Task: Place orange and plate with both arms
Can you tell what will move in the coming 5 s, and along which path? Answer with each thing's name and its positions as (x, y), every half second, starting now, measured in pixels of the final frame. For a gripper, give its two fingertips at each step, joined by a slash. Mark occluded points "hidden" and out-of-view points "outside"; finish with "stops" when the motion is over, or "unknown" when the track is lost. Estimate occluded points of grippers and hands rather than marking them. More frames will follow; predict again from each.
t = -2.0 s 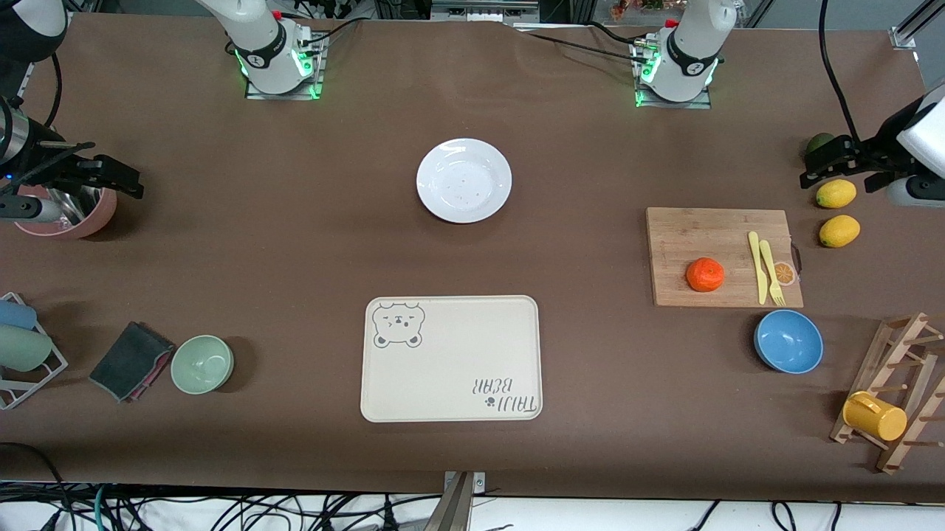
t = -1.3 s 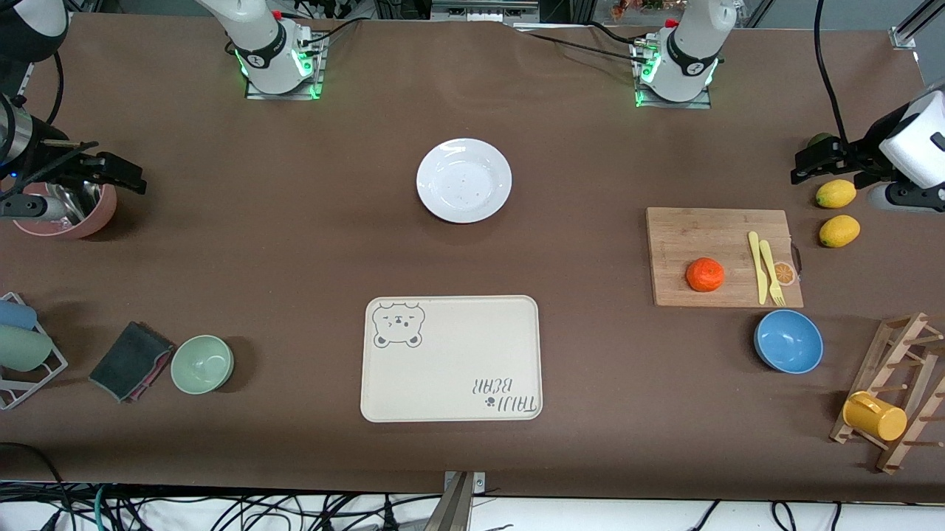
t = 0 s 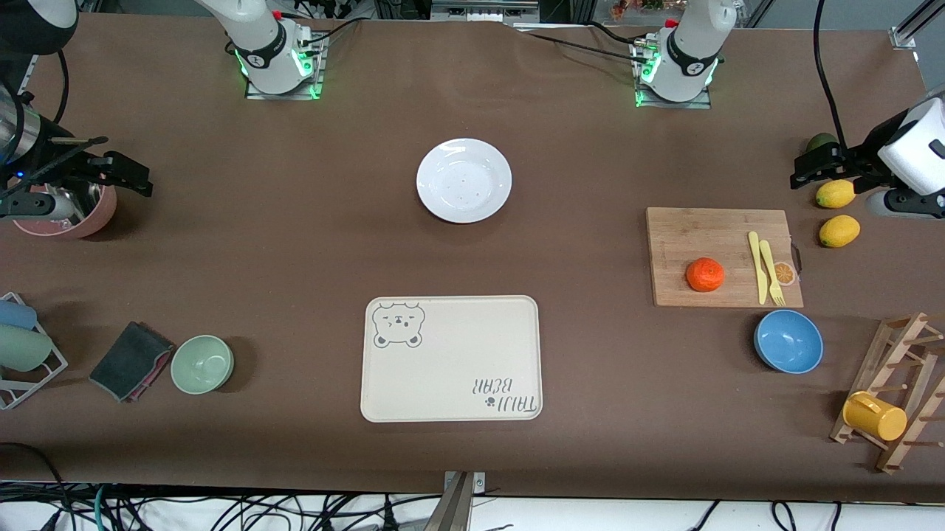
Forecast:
robot's left gripper: (795, 182)/(852, 187) (794, 182)/(852, 187) (792, 184)/(849, 189) (787, 186)/(844, 190) (782, 190)/(838, 195) (783, 191)/(839, 196) (784, 191)/(840, 196) (759, 238)/(810, 241) (716, 280)/(759, 282) (696, 278)/(735, 280) (688, 267)/(726, 268)

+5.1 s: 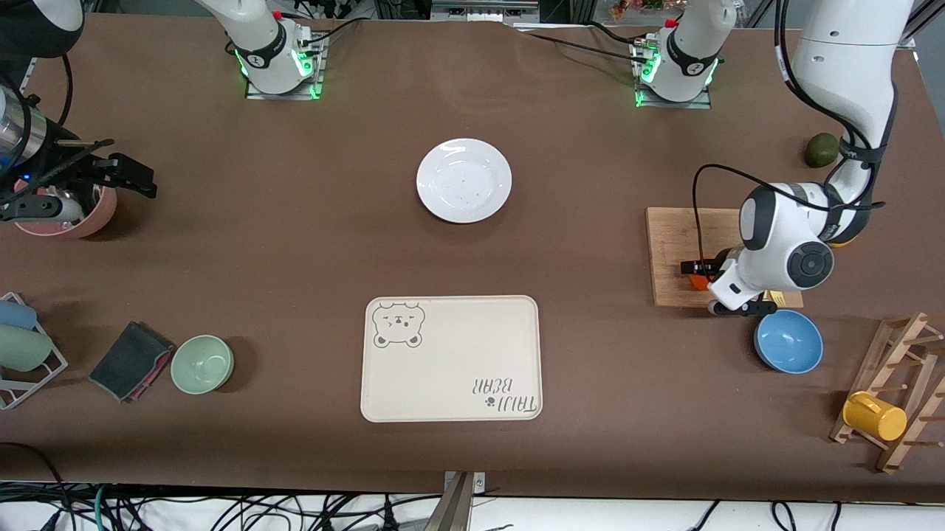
orange: (706, 274) (663, 279) (569, 248) (465, 188) hidden hidden hidden (452, 186) stops
robot's left gripper: (686, 267)/(721, 267) (658, 279)/(687, 276) (534, 245)/(563, 239) (441, 186)/(468, 178) (434, 181)/(469, 171) (498, 221)/(538, 206) (658, 266)/(700, 254) (749, 275)/(794, 276) (808, 273)/(863, 281) (813, 224)/(869, 234) (812, 200)/(868, 210)
robot's right gripper: (94, 192)/(151, 192) (94, 192)/(151, 193) (91, 193)/(148, 194) (76, 193)/(133, 196) (65, 188)/(121, 193) (74, 182)/(130, 183) (128, 203)/(175, 195) (244, 231)/(277, 222) (329, 223)/(352, 212) (374, 210)/(394, 197) (395, 203)/(414, 195)

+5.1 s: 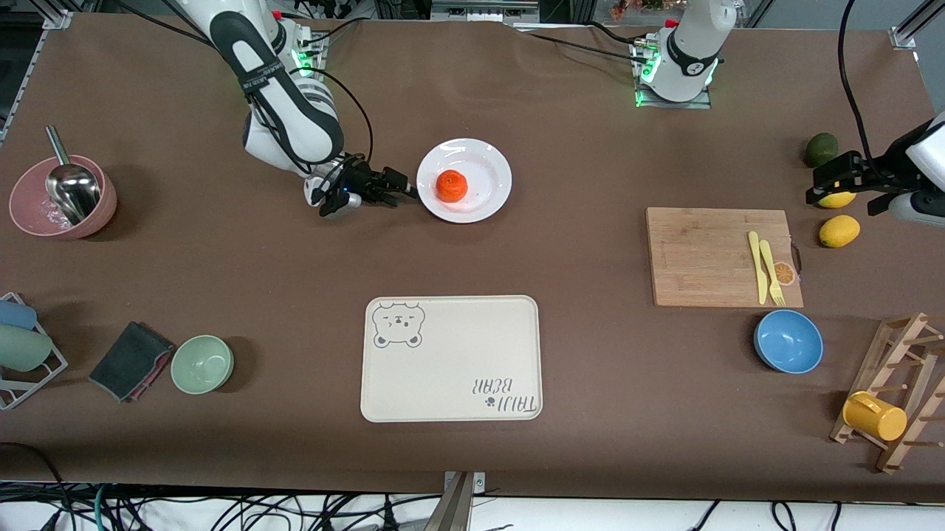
orange: (452, 186) (452, 186) (452, 186) (452, 186) (452, 186) (453, 186) (452, 212) (444, 262) (431, 325) (426, 340) (423, 345)
white plate: (464, 180) (464, 180) (464, 180) (464, 180) (464, 181) (465, 181) (465, 209) (460, 258) (447, 321) (442, 335) (439, 340)
robot's right gripper: (398, 202)/(416, 194) (410, 197)/(425, 190) (416, 192)/(428, 186) (424, 186)/(434, 181) (428, 185)/(431, 183) (430, 184)/(432, 183) (431, 205)/(433, 204) (418, 252)/(420, 252) (409, 319)/(410, 319) (396, 339)/(397, 339) (378, 339)/(391, 336)

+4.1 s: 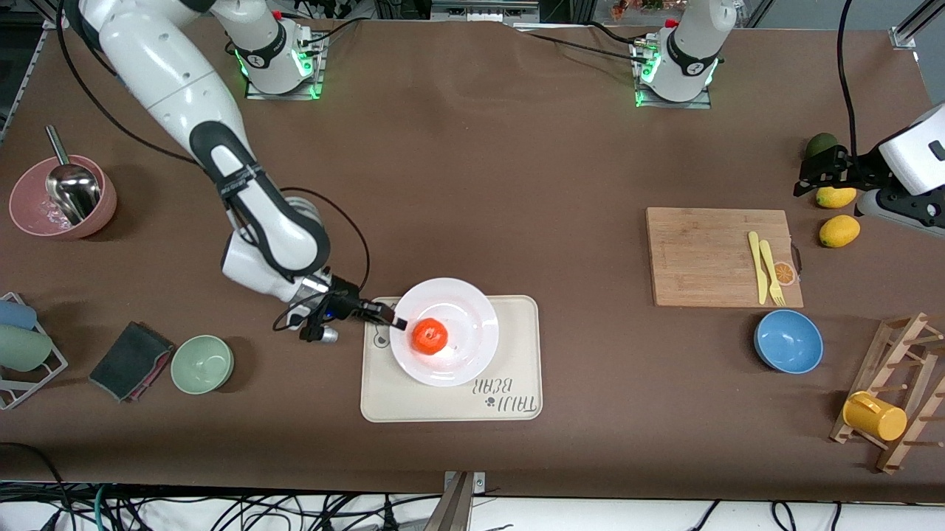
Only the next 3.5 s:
robot's right gripper: (403, 326)/(405, 326) (396, 340)/(398, 340) (366, 336)/(381, 331) (237, 289)/(264, 272) (112, 218)/(161, 210) (102, 200)/(153, 198) stops

